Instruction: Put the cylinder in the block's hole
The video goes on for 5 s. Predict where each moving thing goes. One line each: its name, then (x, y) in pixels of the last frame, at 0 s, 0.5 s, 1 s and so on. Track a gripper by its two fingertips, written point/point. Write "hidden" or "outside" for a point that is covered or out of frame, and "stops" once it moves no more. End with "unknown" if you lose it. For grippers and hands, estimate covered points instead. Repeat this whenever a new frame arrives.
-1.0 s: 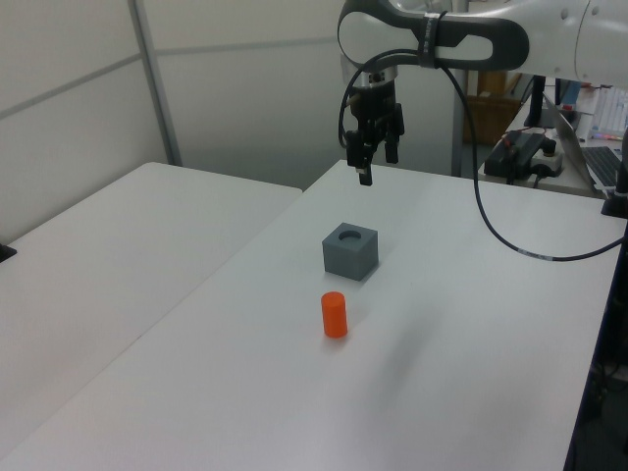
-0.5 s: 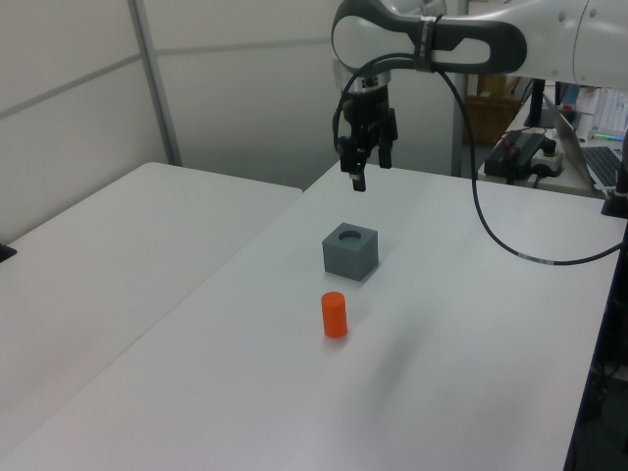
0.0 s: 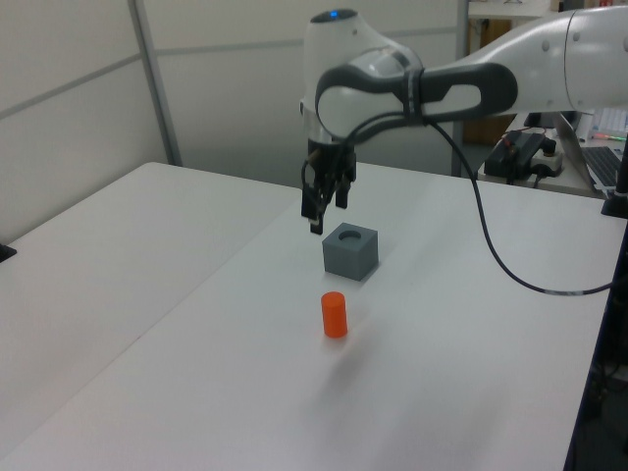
orange cylinder: (335, 315) (335, 315) (335, 315) (335, 315) (331, 309) (331, 275) (346, 213) (357, 210) (357, 219) (353, 221) (350, 226)
gripper: (341, 207)/(318, 231) (343, 255)/(323, 282) (338, 280)/(320, 308) (342, 291)/(329, 317) (339, 302)/(330, 319) (330, 262)/(318, 277) (359, 202)/(343, 212) (368, 201)/(351, 210) (367, 210)/(351, 219) (364, 212)/(347, 221) (366, 205)/(340, 220)

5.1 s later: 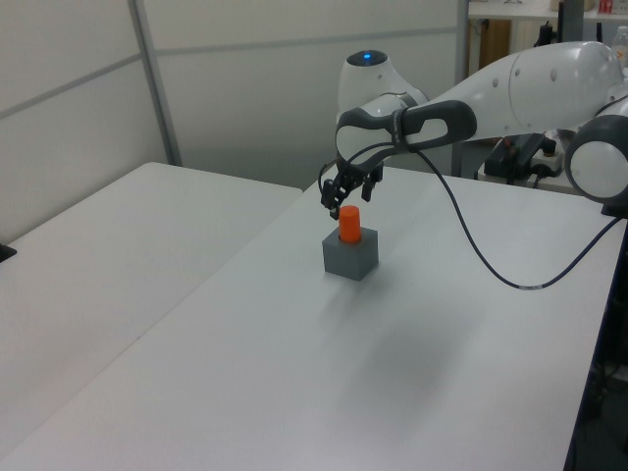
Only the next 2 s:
gripper: (365, 201)/(336, 218) (360, 191)/(331, 209) (354, 194)/(325, 215) (352, 204)/(327, 227) (355, 203)/(329, 225)

